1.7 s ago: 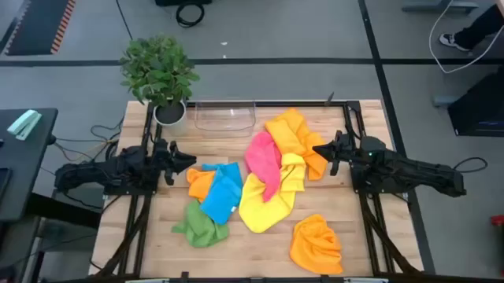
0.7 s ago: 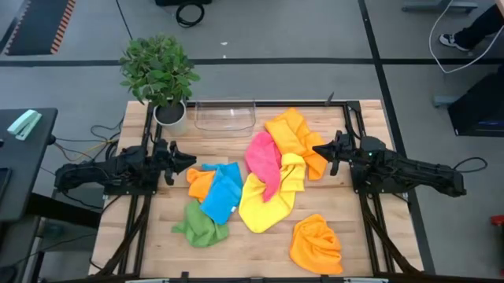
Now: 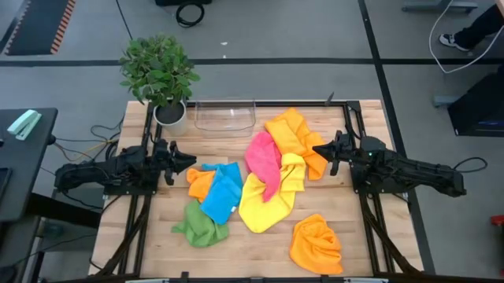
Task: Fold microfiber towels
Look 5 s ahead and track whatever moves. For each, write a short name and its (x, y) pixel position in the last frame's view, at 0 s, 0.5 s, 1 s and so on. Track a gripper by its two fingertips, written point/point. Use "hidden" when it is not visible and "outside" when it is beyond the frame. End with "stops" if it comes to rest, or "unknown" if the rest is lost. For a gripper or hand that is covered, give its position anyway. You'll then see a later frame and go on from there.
pink towel: (265, 162) (265, 162) (265, 162) (265, 162) (265, 162) (265, 162) (265, 162) (255, 171) (218, 183) (200, 187) (200, 186)
yellow towel: (270, 194) (270, 194) (270, 194) (270, 194) (270, 194) (270, 194) (270, 194) (267, 199) (237, 209) (219, 213) (220, 212)
blue towel: (222, 192) (222, 192) (222, 192) (222, 192) (222, 192) (222, 192) (222, 192) (221, 192) (192, 201) (173, 207) (173, 207)
green towel: (201, 226) (201, 226) (201, 226) (201, 226) (201, 226) (201, 226) (201, 226) (201, 226) (181, 236) (168, 244) (168, 244)
small bunched orange towel: (202, 184) (202, 184) (202, 184) (202, 184) (202, 184) (202, 184) (202, 184) (202, 184) (177, 191) (161, 195) (161, 195)
robot's left gripper: (197, 158)/(197, 162) (197, 158)/(197, 162) (197, 158)/(197, 162) (196, 157)/(195, 158) (196, 155)/(195, 156) (218, 156)/(218, 156) (280, 162)/(280, 162) (275, 177)/(275, 177) (218, 200)/(218, 200) (220, 188)/(220, 188) (222, 189)/(222, 189)
robot's right gripper: (312, 148)/(312, 148) (312, 148)/(312, 148) (312, 148)/(312, 148) (312, 147)/(312, 147) (311, 144)/(311, 144) (311, 149)/(311, 149) (318, 140)/(318, 140) (318, 136)/(318, 135) (306, 141)/(306, 140) (326, 218)/(327, 218) (317, 238)/(317, 237)

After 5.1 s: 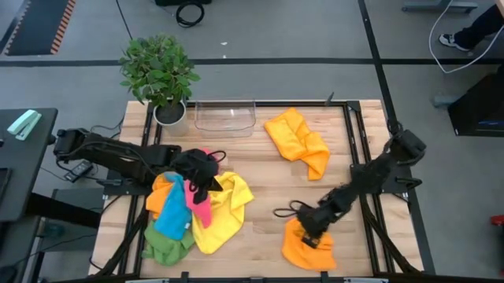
crumpled orange towel: (308, 244) (264, 226) (244, 217) stops
robot's left gripper: (223, 190)/(223, 190) (214, 175)/(214, 175) (218, 170)/(218, 171) (238, 167)/(238, 168) (246, 167)/(246, 168) (247, 171)/(247, 172) (251, 158)/(252, 158) (251, 150)/(251, 150) (250, 145)/(250, 145) (251, 147)/(252, 147) (256, 154)/(256, 154)
robot's right gripper: (306, 234)/(306, 233) (250, 211)/(250, 211) (266, 194)/(266, 193) (304, 163)/(307, 159) (311, 151)/(315, 149) (318, 140)/(324, 139) (315, 128)/(320, 128) (312, 136)/(317, 134) (318, 138)/(318, 137) (310, 145)/(310, 145) (333, 182)/(333, 182)

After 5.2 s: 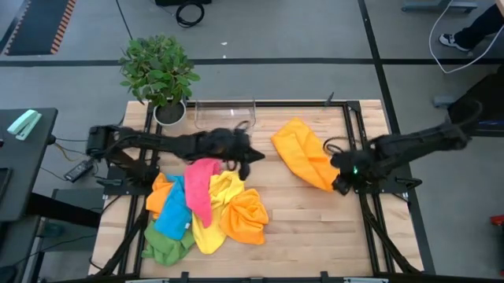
light orange microfiber towel: (305, 155) (307, 165) (308, 167) (308, 168) (307, 168) (300, 171) (290, 179) stops
robot's left gripper: (266, 156)/(266, 158) (298, 142)/(297, 149) (302, 138)/(301, 144) (300, 146)/(298, 152) (292, 149)/(292, 149) (261, 177)/(261, 177) (250, 185)/(250, 186) (247, 177)/(245, 185) (248, 178)/(248, 185) stops
robot's right gripper: (335, 192)/(335, 192) (336, 212)/(336, 212) (336, 213)/(336, 213) (336, 214)/(336, 214) (337, 213)/(337, 213) (329, 207)/(329, 207) (323, 214)/(326, 212) (325, 219)/(327, 210) (330, 225)/(329, 215) (331, 227)/(328, 216) (324, 224)/(324, 216)

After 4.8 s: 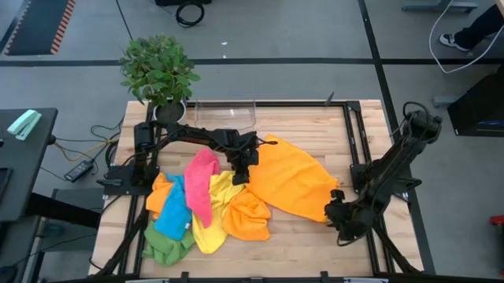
light orange microfiber towel: (289, 181) (290, 180) (289, 164) (309, 130) (293, 162) (289, 173) (290, 172) (290, 167) (285, 167) (280, 168) (275, 168)
robot's left gripper: (249, 178)/(249, 182) (251, 177)/(251, 178) (260, 138)/(260, 138) (265, 105)/(265, 105) (252, 181)/(252, 181) (247, 178)/(247, 178) (250, 169)/(250, 170) (249, 150)/(249, 150) (249, 145)/(249, 145) (234, 179)/(234, 180) (214, 201)/(214, 201)
robot's right gripper: (327, 225)/(325, 214) (324, 220)/(324, 220) (332, 173)/(333, 173) (359, 109)/(359, 109) (320, 195)/(320, 195) (332, 214)/(332, 214) (331, 203)/(331, 203) (329, 182)/(329, 182) (328, 169)/(328, 169) (320, 186)/(320, 186) (306, 212)/(306, 212)

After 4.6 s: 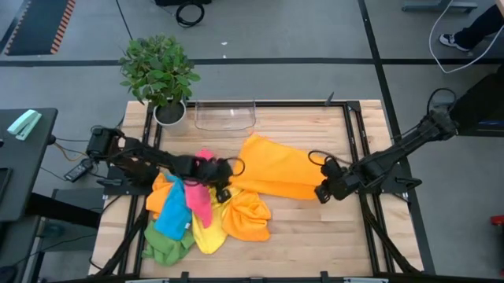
light orange microfiber towel: (279, 168) (275, 169) (270, 169) (268, 168) (269, 166) (269, 166) (270, 166) (274, 169) stops
crumpled orange towel: (247, 215) (246, 219) (246, 224) (246, 226) stops
robot's left gripper: (229, 185)/(229, 185) (218, 194)/(218, 194) (225, 158)/(225, 158) (228, 153)/(228, 153) (225, 146)/(229, 149) (233, 159)/(236, 163) (237, 177)/(238, 178) (261, 163)/(261, 163) (243, 173)/(243, 173) (273, 183)/(273, 183) (243, 165)/(243, 165)
robot's right gripper: (316, 189)/(316, 189) (308, 208)/(308, 208) (317, 167)/(317, 167) (314, 158)/(314, 158) (314, 155)/(316, 154) (303, 160)/(311, 155) (312, 177)/(312, 177) (310, 149)/(310, 149) (317, 181)/(317, 181) (321, 137)/(321, 137) (303, 169)/(303, 169)

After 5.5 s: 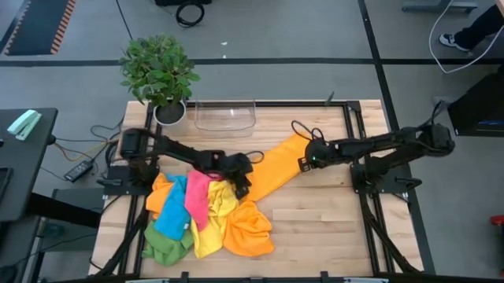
robot's left gripper: (253, 185)/(253, 185) (284, 176)/(284, 176) (249, 181)/(250, 181) (244, 184)/(248, 188) (249, 185)/(254, 189) (249, 187)/(250, 187) stops
robot's right gripper: (310, 160)/(310, 160) (318, 134)/(318, 134) (299, 173)/(299, 173) (300, 177)/(300, 177) (300, 176)/(300, 176) (297, 153)/(297, 153) (296, 123)/(301, 120) (294, 127)/(298, 122) stops

